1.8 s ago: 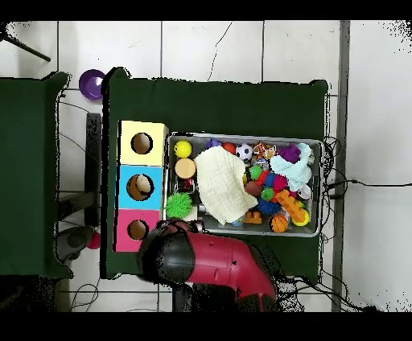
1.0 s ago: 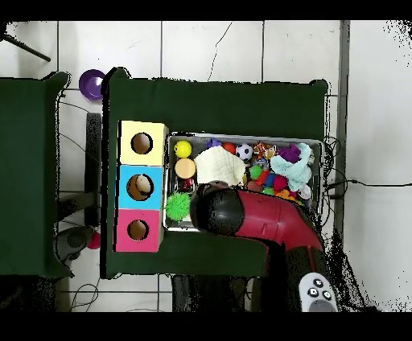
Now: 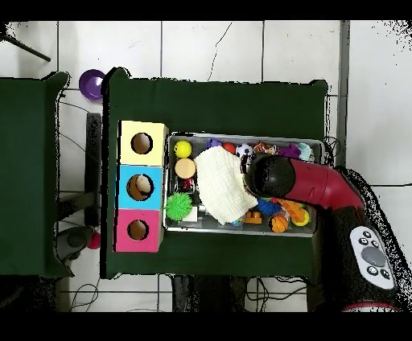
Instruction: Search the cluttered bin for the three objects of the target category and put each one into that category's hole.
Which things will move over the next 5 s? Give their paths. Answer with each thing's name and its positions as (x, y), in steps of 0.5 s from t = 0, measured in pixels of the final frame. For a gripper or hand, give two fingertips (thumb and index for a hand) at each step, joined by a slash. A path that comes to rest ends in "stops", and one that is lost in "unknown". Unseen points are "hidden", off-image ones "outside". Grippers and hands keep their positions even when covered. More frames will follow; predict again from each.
gripper: (254, 161)/(267, 162) (257, 157)/(269, 156) (255, 156)/(267, 156) (258, 156)/(270, 155) (258, 156)/(270, 154) (257, 162)/(269, 160) (256, 165)/(268, 164) (257, 164)/(266, 163) (261, 160)/(261, 160) (265, 156)/(265, 156) (262, 149)/(276, 149)

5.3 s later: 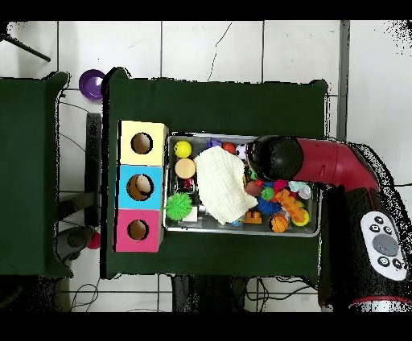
gripper: (261, 149)/(275, 148) (258, 152)/(271, 151) (254, 156)/(267, 155) (254, 159)/(267, 158) (262, 162)/(275, 161) (262, 162)/(275, 160) (259, 158)/(271, 156) (255, 161)/(267, 159) (251, 161)/(263, 159) (252, 161)/(264, 159) (257, 164)/(268, 161)

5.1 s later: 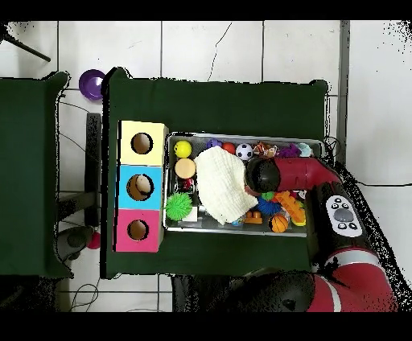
gripper: (258, 164)/(270, 162) (260, 163)/(271, 160) (260, 163)/(272, 160) (265, 163)/(268, 162) (268, 164)/(268, 164) (264, 165)/(274, 164) (263, 166)/(274, 165) stops

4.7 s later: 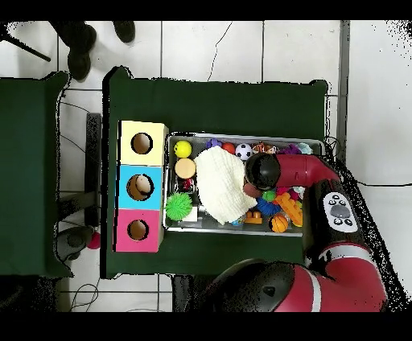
blue cup: hidden hidden (10, 122) (7, 175) (6, 202) (6, 202) (6, 214) (6, 234) stops
yellow cup: hidden hidden hidden hidden hidden hidden (9, 163) (8, 169) (8, 189) stops
human hand: outside outside (11, 82)/(5, 94) outside outside outside (6, 152)/(1, 155) (5, 160)/(1, 163) outside outside outside
gripper: (260, 167)/(271, 165) (262, 166)/(274, 164) (265, 163)/(277, 162) (265, 163)/(277, 161) (265, 163)/(277, 161) (270, 163)/(270, 163) (270, 163)/(270, 163) (265, 172)/(265, 172) (259, 180)/(259, 180) stops

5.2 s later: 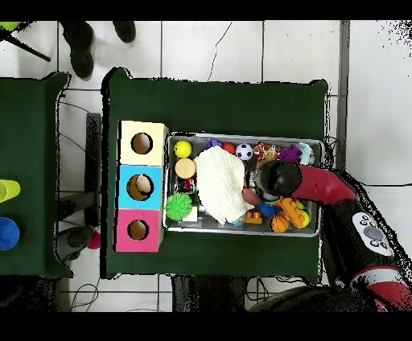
green cup: (8, 24) (9, 125) (8, 160) stops
gripper: (257, 180)/(257, 180) (257, 182)/(257, 182) (253, 184)/(265, 184) (254, 183)/(266, 182) (248, 183)/(259, 181) (251, 185)/(262, 183) (258, 184)/(269, 180) (261, 184)/(271, 179) (263, 183)/(273, 178) (268, 180)/(277, 173) (276, 170)/(278, 168)

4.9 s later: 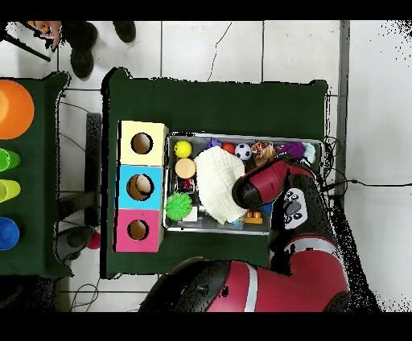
orange plastic scoop: (10, 109) (20, 76) (13, 71) (2, 77) hidden hidden hidden hidden hidden hidden hidden
human hand: (46, 33)/(53, 49) (37, 55)/(45, 62) (32, 44)/(42, 50) outside outside outside outside (39, 27)/(44, 44) (29, 33)/(36, 42) outside outside
gripper: (274, 173)/(279, 169) (279, 168)/(279, 168) (274, 170)/(274, 170) (264, 172)/(264, 172) (253, 172)/(253, 172) (248, 173)/(248, 173) (239, 173)/(250, 173) (237, 172)/(249, 170) (238, 167)/(250, 163) (248, 162)/(260, 158) (255, 159)/(268, 155)

